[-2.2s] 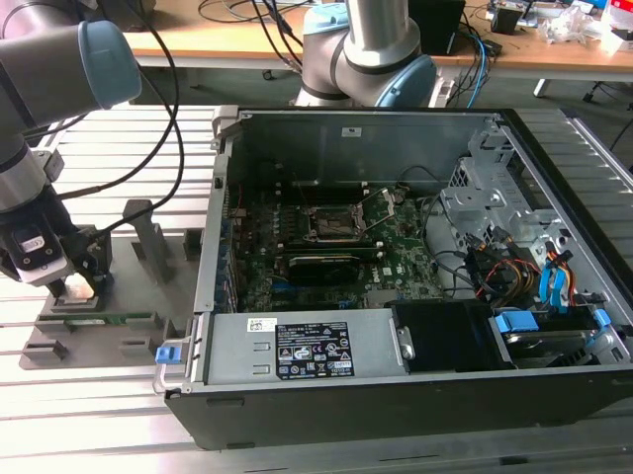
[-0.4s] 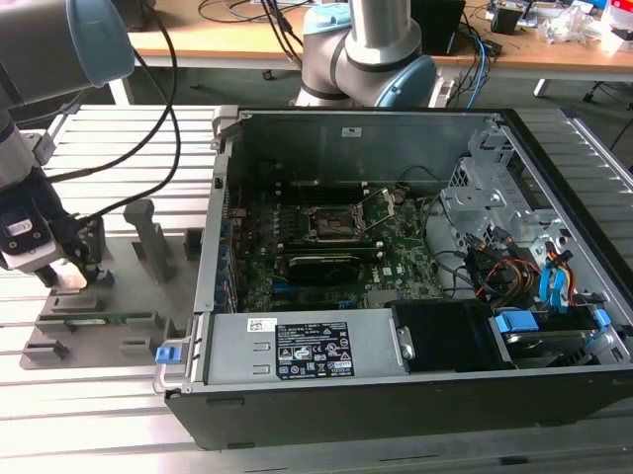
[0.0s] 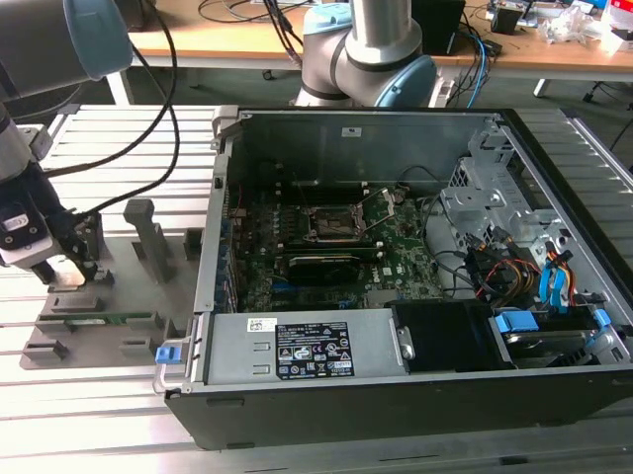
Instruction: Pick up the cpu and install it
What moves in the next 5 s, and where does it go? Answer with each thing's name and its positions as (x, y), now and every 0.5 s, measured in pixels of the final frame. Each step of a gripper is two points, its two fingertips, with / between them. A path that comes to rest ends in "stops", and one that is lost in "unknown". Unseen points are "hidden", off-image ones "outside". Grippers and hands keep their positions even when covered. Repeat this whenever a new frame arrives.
square silver CPU: (66, 276) (61, 271) (59, 267) (53, 260) (46, 251) (40, 242) (33, 233) (25, 221) (17, 209) (9, 197) (4, 184)
gripper: (104, 285)/(70, 288) (101, 280)/(66, 284) (98, 276)/(63, 280) (95, 271)/(58, 274) (91, 265)/(54, 269) (85, 257)/(47, 261) (80, 249)/(41, 253) (73, 240)/(33, 244) (68, 231)/(26, 235) (58, 218)/(15, 221) (52, 209)/(7, 213)

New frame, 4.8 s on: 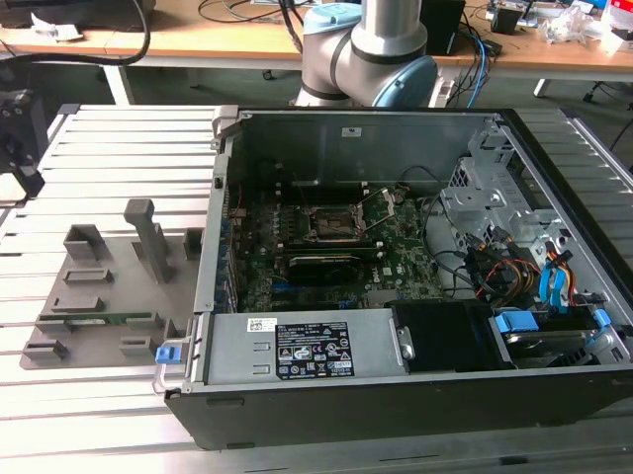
square silver CPU: (6, 191) (2, 175) hidden hidden hidden hidden (5, 113) (12, 113) (29, 113) (61, 113) (91, 113)
gripper: (55, 214)/(11, 217) (46, 200)/(0, 204) (38, 188)/outside (31, 179)/outside (37, 167)/outside (44, 155)/outside (50, 143)/(5, 146) (56, 143)/(11, 146) (82, 143)/(37, 146) (107, 142)/(63, 145) (132, 141)/(89, 144)

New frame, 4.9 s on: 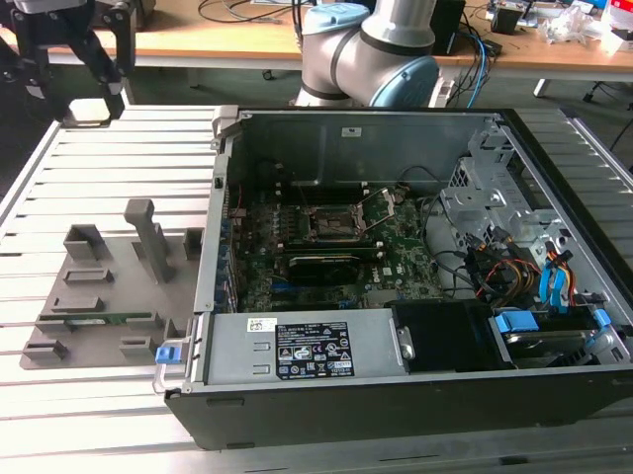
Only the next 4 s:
square silver CPU: (88, 113) (105, 113) (130, 113) (157, 113) (184, 113) (210, 113) (232, 113) (254, 114) (275, 115)
gripper: (129, 141)/(85, 144) (146, 141)/(103, 144) (167, 141)/(124, 144) (189, 140)/(146, 143) (214, 139)/(172, 142) (234, 139)/(193, 142) (261, 138)/(220, 141) (287, 137)/(247, 140) (299, 138)/(259, 141)

